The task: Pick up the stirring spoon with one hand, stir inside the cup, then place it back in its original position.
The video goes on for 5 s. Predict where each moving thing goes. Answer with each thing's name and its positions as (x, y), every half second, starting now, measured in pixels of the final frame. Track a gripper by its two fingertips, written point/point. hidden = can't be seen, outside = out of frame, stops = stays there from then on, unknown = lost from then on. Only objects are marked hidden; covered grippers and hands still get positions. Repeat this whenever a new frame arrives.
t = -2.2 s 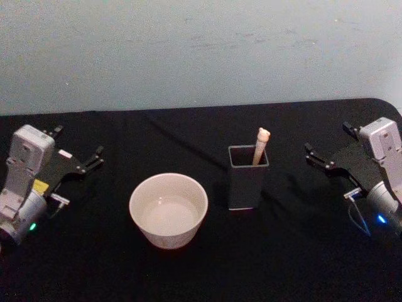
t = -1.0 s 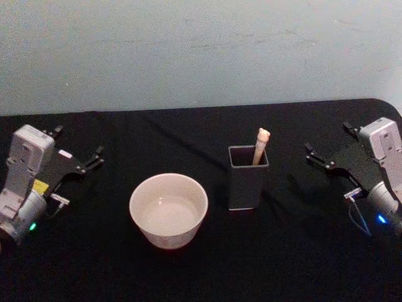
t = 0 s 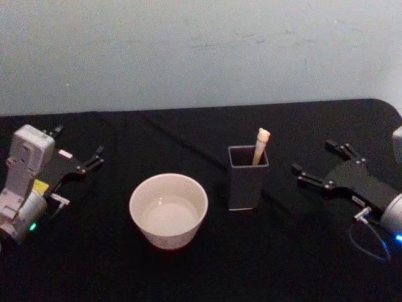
metal spoon with cream bear handle: (254, 166) (254, 166) (254, 166) (254, 166) (254, 166) (254, 166) (254, 166) (255, 166) (257, 166) (258, 162) (258, 151)
robot's right gripper: (296, 167)/(328, 144) (274, 159)/(305, 138) (260, 151)/(291, 131) (251, 144)/(281, 125) (249, 142)/(279, 124) (249, 142)/(279, 123) (251, 140)/(276, 124) (258, 136)/(270, 128) (261, 134)/(268, 130) (260, 133)/(267, 129) (265, 117)/(272, 114)

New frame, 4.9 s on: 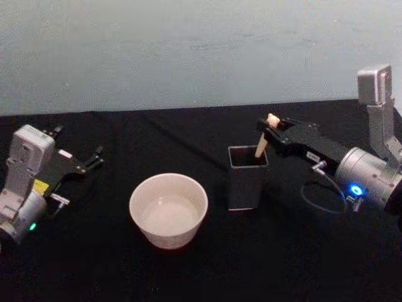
metal spoon with cream bear handle: (258, 157) (259, 129) (253, 111) (233, 123) (209, 155) (196, 174) (186, 190) (174, 201) (166, 198) (166, 183) (181, 177)
robot's right gripper: (263, 123)/(270, 119) (269, 91)/(276, 89) (270, 64)/(277, 62) (241, 82)/(248, 79) (212, 119)/(219, 115) (194, 141)/(200, 135) (185, 159)/(191, 152) (166, 176)/(172, 169) (156, 170)/(162, 163) (161, 151)/(167, 146) (178, 148)/(185, 142)

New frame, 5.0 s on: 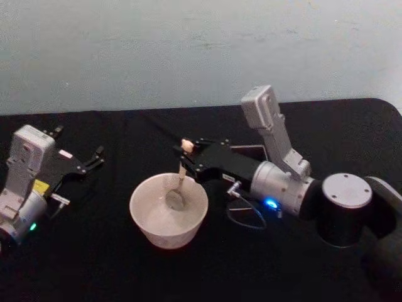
metal spoon with cream bear handle: (181, 177) (193, 185) (190, 201) (174, 203) (172, 194) (181, 178) (182, 179) (178, 192) (174, 204) (166, 198) (170, 187)
robot's right gripper: (178, 148)/(185, 142) (193, 156)/(199, 150) (189, 172)/(195, 165) (172, 179)/(177, 172) (160, 165)/(166, 159) (171, 145)/(178, 140) (193, 144)/(199, 138) (194, 164)/(200, 157) (178, 180)/(183, 173) (164, 170)/(170, 163) (166, 159)/(173, 153)

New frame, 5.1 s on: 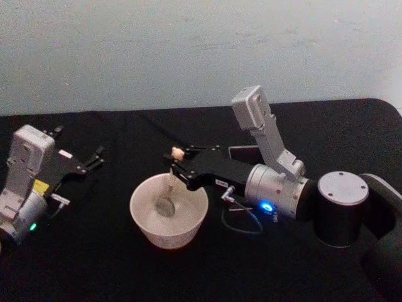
metal spoon with cream bear handle: (171, 184) (180, 182) (183, 183) (182, 177) (183, 168) (196, 155) (215, 139) (234, 123) (253, 115) (264, 122) (263, 135)
robot's right gripper: (169, 157)/(175, 151) (182, 154)/(188, 148) (183, 153)/(189, 147) (181, 148)/(188, 142) (183, 142)/(189, 136) (197, 119)/(204, 114) (223, 94)/(230, 90) (247, 83)/(255, 80) (267, 80)/(274, 76) (279, 86)/(286, 83) (272, 104)/(279, 100)

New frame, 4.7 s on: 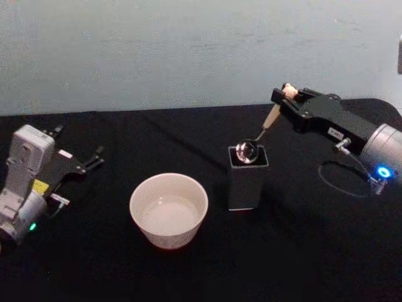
metal spoon with cream bear handle: (266, 126) (260, 141) (254, 155) (251, 165) (250, 168) (250, 169) (250, 170) (253, 167) stops
robot's right gripper: (278, 93)/(286, 89) (265, 112)/(272, 108) (256, 126)/(263, 122) (254, 134)/(261, 131) (253, 141)/(260, 137) (252, 143)/(259, 139) (252, 143)/(259, 139) (249, 146)/(260, 139) (242, 149)/(267, 134) (240, 149)/(269, 131) (266, 96)/(301, 85)

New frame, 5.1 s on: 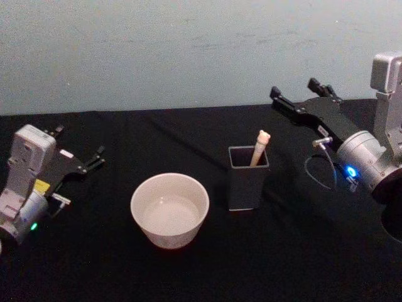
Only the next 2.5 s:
robot's right gripper: (275, 91)/(312, 82) (287, 125)/(324, 116) (288, 141)/(323, 131) stops

